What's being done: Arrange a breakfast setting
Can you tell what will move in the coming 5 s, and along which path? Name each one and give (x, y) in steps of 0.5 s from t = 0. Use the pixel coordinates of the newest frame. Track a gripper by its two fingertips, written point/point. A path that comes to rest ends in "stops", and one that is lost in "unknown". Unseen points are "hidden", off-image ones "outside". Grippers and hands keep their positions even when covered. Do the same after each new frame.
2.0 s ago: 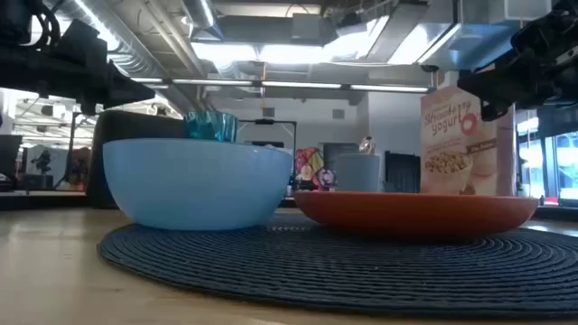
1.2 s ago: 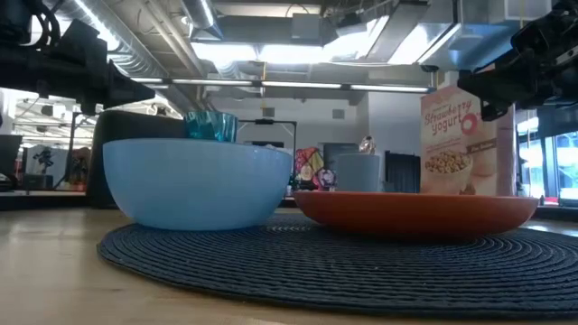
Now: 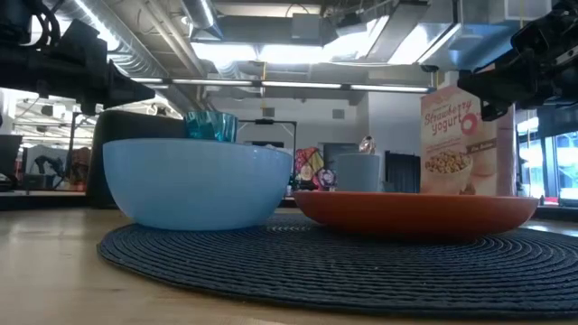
robot's left gripper: (155, 93)/(155, 93) (155, 93)/(155, 93) (155, 93)/(155, 93) (153, 66)/(153, 65) (151, 54)/(153, 50) (153, 44)/(153, 38) (154, 57)/(154, 52) (154, 68)/(154, 63) (154, 56)/(154, 51) (153, 51)/(154, 46) (152, 42)/(153, 38)
robot's right gripper: (459, 86)/(459, 86) (459, 86)/(459, 86) (458, 60)/(457, 61) (448, 73)/(447, 74) (441, 96)/(450, 111) (432, 57)/(444, 68) (456, 20)/(472, 30) (486, 53)/(509, 54) (475, 51)/(490, 50) (481, 72)/(493, 69) (483, 95)/(489, 93)

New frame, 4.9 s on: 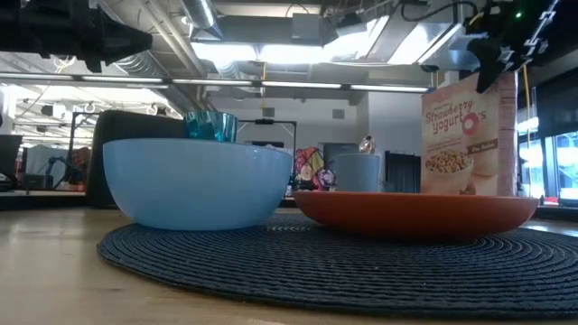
pink cereal box: (471, 141) (470, 129) (422, 51) (382, 3) (351, 4) (324, 8) (309, 4) (294, 0) (233, 0) (158, 0) (139, 0)
robot's left gripper: (152, 42)/(153, 38) (155, 32)/(155, 27) (177, 30)/(175, 19) (210, 13)/(210, 2) outside (246, 8)/outside (247, 12)/outside (245, 10)/(243, 3) outside outside outside
robot's right gripper: (480, 93)/(489, 90) (478, 78)/(478, 78) outside outside outside outside outside outside outside outside outside/(390, 7)

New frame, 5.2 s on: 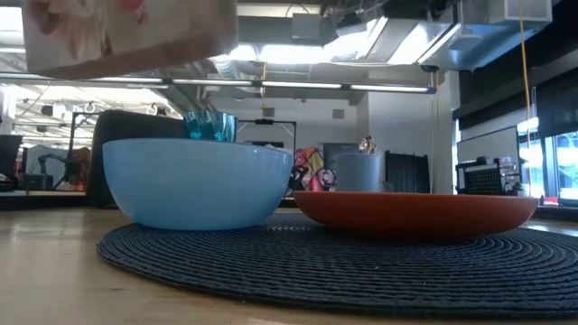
pink cereal box: (131, 0) (135, 9) (151, 33) (154, 42) (152, 41) (157, 40) (162, 38) (168, 36) (160, 38) stops
robot's right gripper: (381, 11)/(384, 17) (368, 33)/(373, 40) (369, 38)/(374, 44) (370, 41)/(374, 47) (372, 43)/(376, 50) (373, 46)/(377, 52) stops

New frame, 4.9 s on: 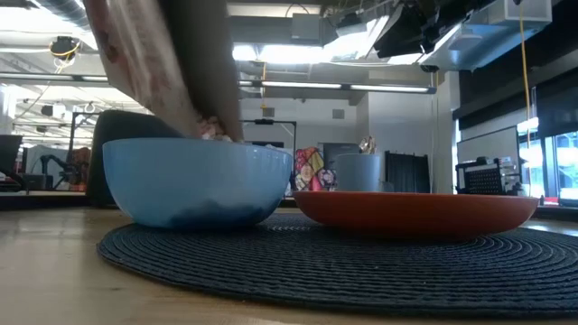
pink cereal box: (162, 38) (156, 39) (151, 41) (153, 40) (153, 40) (156, 40) (158, 38) (157, 31) (155, 23) (148, 17) (153, 12)

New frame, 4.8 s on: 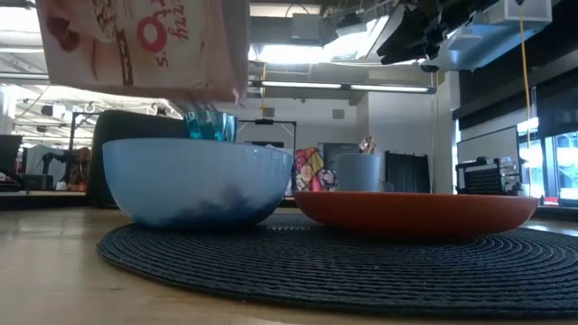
pink cereal box: (144, 14) (166, 9) (189, 5) (212, 0) (227, 0) (250, 0) (266, 0) (281, 0) (293, 0) (312, 0) (362, 19)
robot's left gripper: outside outside outside outside outside outside outside (243, 14)/(244, 5) (243, 22)/(245, 13) (243, 30)/(249, 9) (242, 33)/(250, 12)
robot's right gripper: (378, 55)/(382, 63) (378, 55)/(382, 63) (377, 46)/(378, 57) (372, 30)/(372, 43) outside/(362, 9) outside outside outside outside outside outside

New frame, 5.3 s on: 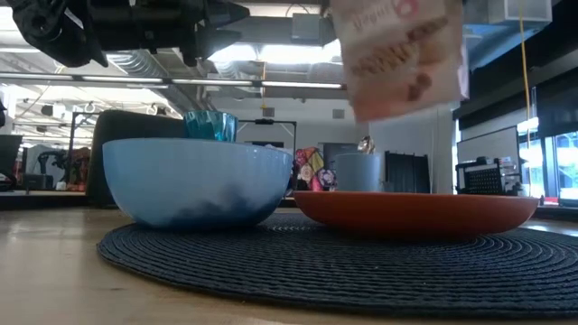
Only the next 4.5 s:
pink cereal box: (402, 38) (423, 96) (437, 140) stops
robot's left gripper: (242, 32)/(250, 12) (242, 32)/(250, 13) (242, 31)/(250, 13) (243, 35)/(251, 18) (244, 45)/(253, 29) stops
robot's right gripper: outside (428, 49)/(428, 49) (440, 96)/(440, 96) (441, 108)/(446, 109) (437, 82)/(448, 86) (442, 17)/(450, 23) (438, 22)/(445, 28) (433, 21)/(438, 27) (426, 1)/(429, 8) (383, 28)/(388, 32)

